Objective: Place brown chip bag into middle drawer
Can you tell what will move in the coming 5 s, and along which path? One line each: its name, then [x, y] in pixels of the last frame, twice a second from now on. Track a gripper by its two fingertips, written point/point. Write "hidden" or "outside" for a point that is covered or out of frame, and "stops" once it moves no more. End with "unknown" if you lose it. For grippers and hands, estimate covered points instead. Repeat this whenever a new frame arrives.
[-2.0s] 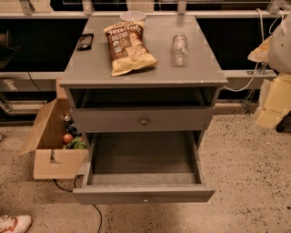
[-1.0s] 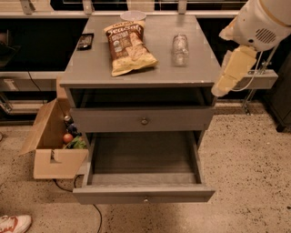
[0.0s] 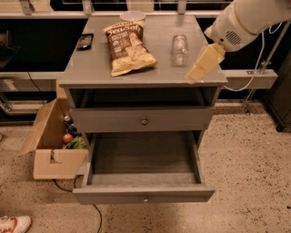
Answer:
brown chip bag: [129, 48] [129, 48] [129, 48] [129, 48] [129, 48] [129, 48] [129, 48] [129, 48] [128, 49] [124, 50] [122, 47]
robot gripper with yellow fingers: [190, 80]/[205, 32] [167, 66]/[188, 26] [150, 58]/[172, 24] [135, 53]/[157, 23] [121, 47]/[142, 22] [115, 47]/[136, 24] [113, 48]/[133, 27] [111, 48]/[129, 28] [107, 48]/[123, 31] [106, 49]/[115, 38] [111, 45]/[114, 39]

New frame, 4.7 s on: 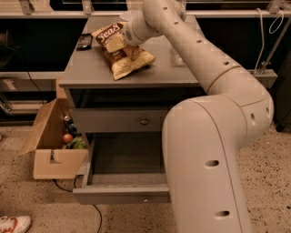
brown chip bag: [122, 51] [122, 46] [129, 46] [140, 48] [144, 48] [157, 74] [168, 107] [175, 133] [166, 146] [153, 160] [145, 161]
robot gripper with yellow fingers: [107, 49]/[111, 42] [113, 44]/[116, 38] [125, 43]/[127, 37] [138, 45]/[140, 39] [143, 46]/[145, 39] [155, 71]/[157, 64] [167, 104]/[168, 98] [173, 129]/[175, 123] [165, 142]/[166, 137] [153, 157]/[154, 151] [145, 157]/[146, 152]

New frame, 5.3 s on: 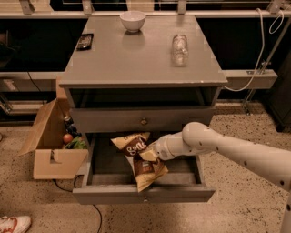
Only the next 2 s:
brown chip bag: [140, 159] [135, 163] [129, 166] [126, 168] [128, 166]
robot gripper with yellow fingers: [140, 156]/[142, 151] [134, 159]/[136, 154] [128, 162]/[130, 157] [124, 165]/[127, 157] [122, 168]/[130, 152]

